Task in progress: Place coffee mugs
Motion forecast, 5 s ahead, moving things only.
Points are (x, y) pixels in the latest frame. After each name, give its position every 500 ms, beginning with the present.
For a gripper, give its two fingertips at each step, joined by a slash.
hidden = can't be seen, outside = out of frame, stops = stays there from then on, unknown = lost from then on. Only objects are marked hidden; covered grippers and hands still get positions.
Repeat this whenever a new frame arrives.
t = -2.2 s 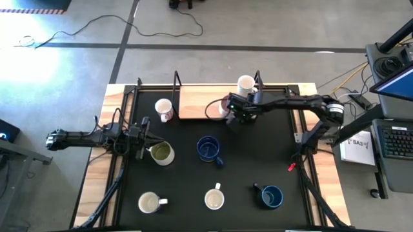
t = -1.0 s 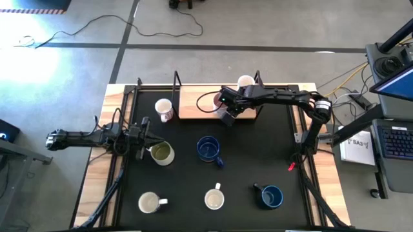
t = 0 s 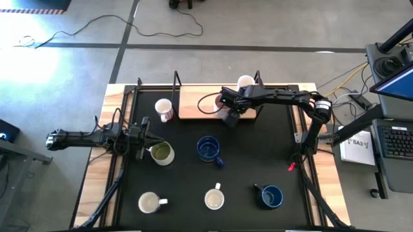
white mug with pink interior: (224, 106) (224, 106) (224, 106) (224, 106) (226, 107) (232, 107) (238, 107) (242, 106) (243, 107) stops
right gripper: (225, 107)/(231, 111) (224, 105)/(232, 109) (222, 105)/(230, 108) (221, 106)/(226, 108) (225, 107)/(228, 108) (231, 108)/(235, 108) (237, 107)/(241, 107) (242, 106)/(246, 106) (243, 106)/(247, 106) (244, 106)/(248, 106) (240, 104)/(244, 105)

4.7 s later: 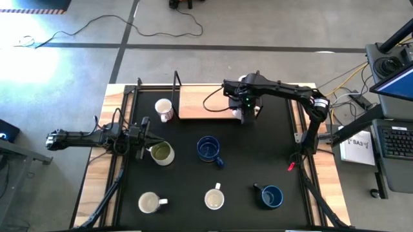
right gripper: (245, 106)/(248, 106) (237, 103)/(241, 105) (235, 103)/(239, 105) (235, 104)/(239, 106) (236, 104)/(240, 106) (237, 104)/(241, 106) (239, 105)/(243, 107) (241, 105)/(245, 107) (243, 104)/(247, 105) (241, 104)/(245, 107) (234, 122)/(238, 125)

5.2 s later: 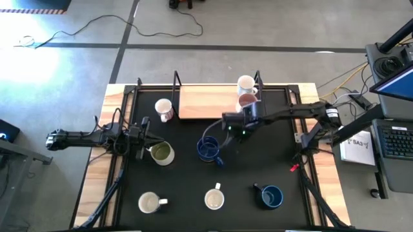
navy blue mug: (208, 150) (208, 150) (208, 150) (208, 150) (207, 149) (205, 143) (204, 132) (205, 126) (207, 117) (206, 110) (206, 97)
right gripper: (230, 133)/(235, 135) (214, 146)/(223, 150) (209, 153)/(221, 158) (210, 153)/(219, 157) (211, 153)/(216, 156) (209, 147)/(212, 149) (208, 136)/(210, 138) (209, 129)/(211, 131) (211, 121)/(213, 123) (210, 113)/(212, 115) (210, 101)/(212, 102)

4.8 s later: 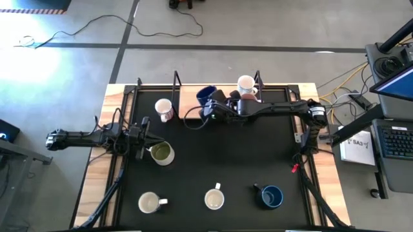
navy blue mug: (208, 97) (207, 97) (209, 98) (210, 99) (212, 101) (213, 102) stops

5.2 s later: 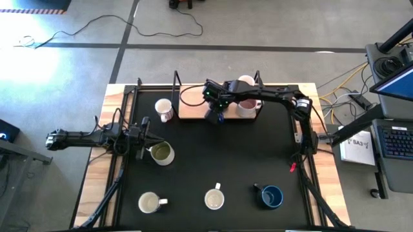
navy blue mug: (216, 104) (220, 100) (224, 96) (225, 93) (226, 91) stops
right gripper: (215, 103)/(219, 105) (220, 98)/(223, 100) (223, 94)/(227, 96) (225, 92)/(229, 94) (226, 90)/(230, 91) (226, 88)/(230, 90) (224, 89)/(228, 91) stops

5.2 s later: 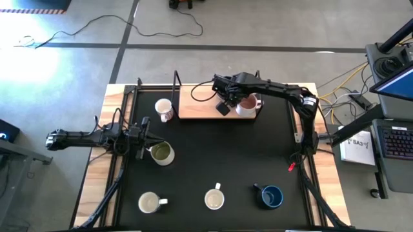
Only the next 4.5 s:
cream white mug: (214, 198) (214, 198) (214, 198) (214, 198) (214, 198) (214, 198) (215, 198) (216, 200) (211, 183) (209, 153)
right gripper: (226, 92)/(230, 93) (221, 118)/(226, 119) (217, 146)/(223, 147) (217, 179)/(225, 177) (214, 187)/(225, 183) (213, 194)/(227, 190) (217, 196)/(225, 192) (220, 196)/(223, 194) (214, 179)/(216, 179) (212, 150)/(214, 150)

